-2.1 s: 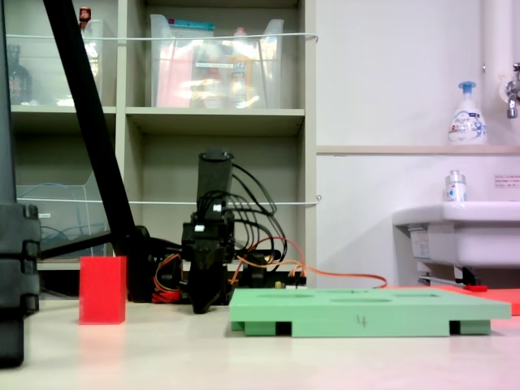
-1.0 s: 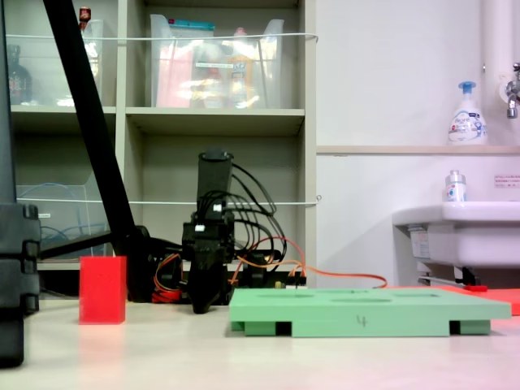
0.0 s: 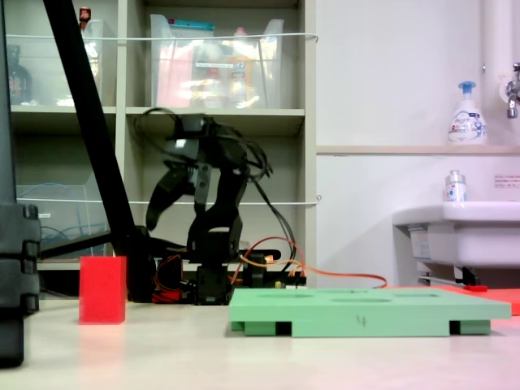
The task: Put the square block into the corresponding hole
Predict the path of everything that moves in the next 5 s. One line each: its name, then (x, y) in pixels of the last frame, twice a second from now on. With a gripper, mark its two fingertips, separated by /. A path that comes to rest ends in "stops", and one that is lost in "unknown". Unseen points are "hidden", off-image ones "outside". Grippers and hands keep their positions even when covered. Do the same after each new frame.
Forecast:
red square block: (102, 290) (102, 290) (102, 290) (109, 290) (115, 290) (122, 290) (126, 288) (130, 286) (142, 259) (247, 221) (340, 222)
black robot gripper: (150, 229)/(199, 216) (116, 184)/(196, 213) (98, 198)/(186, 228) (92, 230)/(173, 253) (86, 262)/(161, 277) (80, 294)/(148, 301) (93, 291)/(151, 294) (104, 288)/(154, 288) (119, 258)/(168, 261) (224, 221)/(274, 219) (315, 225)/(364, 219)

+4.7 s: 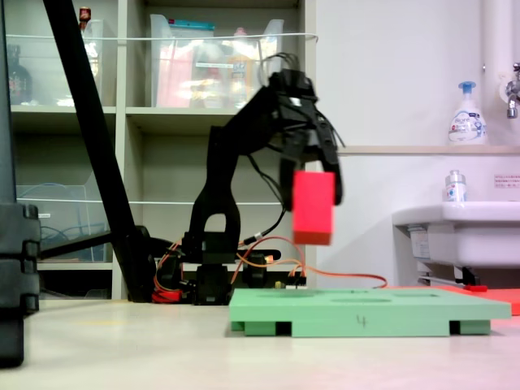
red square block: (313, 207) (358, 233) (390, 250) (402, 255) (411, 265) (415, 278) (418, 292) stops
black robot gripper: (288, 210)/(338, 204) (333, 236)/(382, 229) (365, 254)/(413, 246) (376, 259)/(425, 250) (384, 270)/(434, 259) (377, 279)/(441, 272) (360, 284)/(448, 286) (374, 165)/(395, 165) (220, 80)/(227, 83) (187, 141)/(194, 143) (195, 236)/(201, 237)

